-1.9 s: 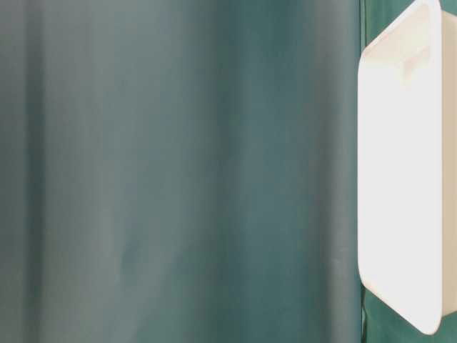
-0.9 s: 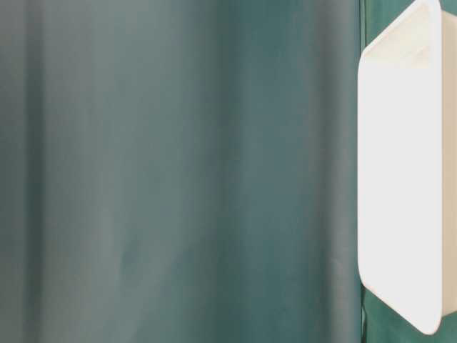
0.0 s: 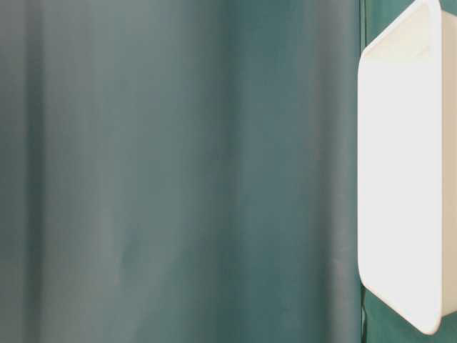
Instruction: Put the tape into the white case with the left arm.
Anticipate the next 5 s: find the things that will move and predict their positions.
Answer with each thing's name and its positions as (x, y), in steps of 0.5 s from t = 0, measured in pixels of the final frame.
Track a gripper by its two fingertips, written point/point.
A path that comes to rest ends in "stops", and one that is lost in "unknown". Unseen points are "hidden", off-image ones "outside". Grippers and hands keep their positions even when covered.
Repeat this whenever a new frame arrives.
robot's left gripper: outside (341, 330)/outside (359, 314)/outside (356, 311)/outside (381, 242)/(433, 289) (427, 135)/outside outside outside outside outside outside

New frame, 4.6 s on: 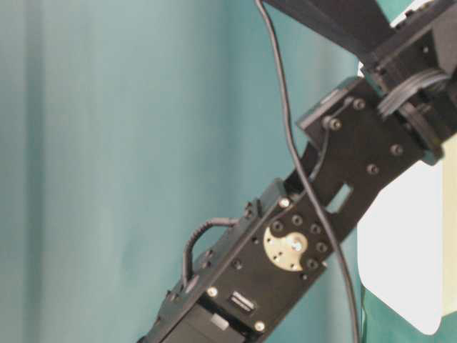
black tape roll: hidden hidden hidden (452, 49) (429, 62) (406, 75) (384, 87) (424, 79) (431, 76) stops
robot's left gripper: outside outside outside (436, 24)/(453, 16) (383, 69)/(393, 65) (376, 74)/(386, 69) (378, 77)/(388, 72) (377, 77)/(418, 59) (360, 85)/(399, 69) (328, 166)/(365, 174) (311, 275)/(347, 309)

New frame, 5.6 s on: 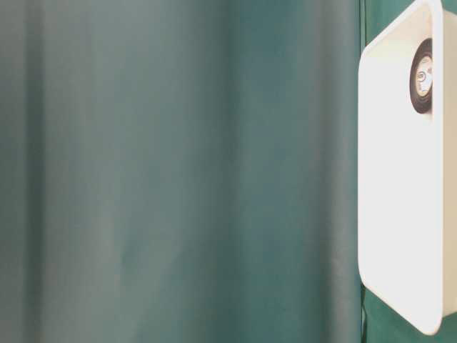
blue tape roll: hidden hidden hidden hidden hidden hidden hidden hidden (447, 322) (411, 224) (394, 168)
robot's left gripper: outside outside outside outside outside outside outside outside (414, 310)/(430, 324) (374, 207)/(387, 211) (357, 156)/(368, 154)

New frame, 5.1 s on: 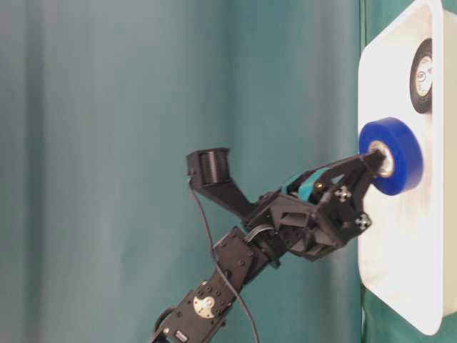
blue tape roll: (391, 156) (402, 162) (418, 164) (426, 164) stops
robot's left gripper: (363, 155)/(374, 153) (376, 159)/(387, 158) (367, 163)/(408, 160) (359, 166)/(399, 162) (314, 211)/(351, 221) (329, 292)/(366, 324) outside outside outside outside outside

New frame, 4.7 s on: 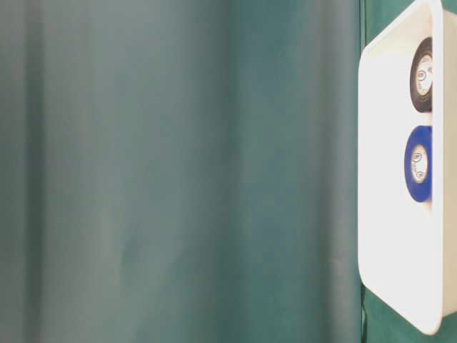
yellow tape roll: hidden hidden hidden hidden hidden hidden hidden hidden (416, 202) (374, 148) (366, 129)
robot's left gripper: outside outside outside outside outside outside outside outside (359, 180)/(372, 186) (340, 136)/(350, 135) (333, 117)/(342, 113)

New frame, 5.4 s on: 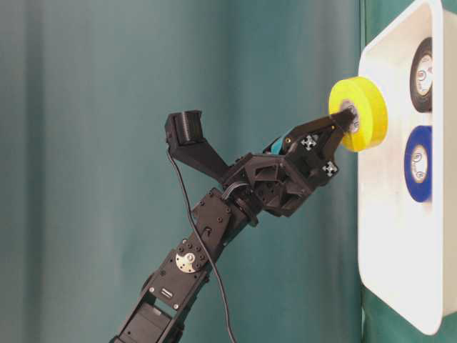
yellow tape roll: (358, 114) (385, 106) (406, 100) stops
robot's left gripper: (334, 118)/(344, 113) (326, 124)/(357, 108) (322, 134)/(354, 121) (304, 173)/(336, 173) (287, 255)/(318, 278) (296, 339)/outside outside outside (381, 281)/outside (455, 223)/outside outside

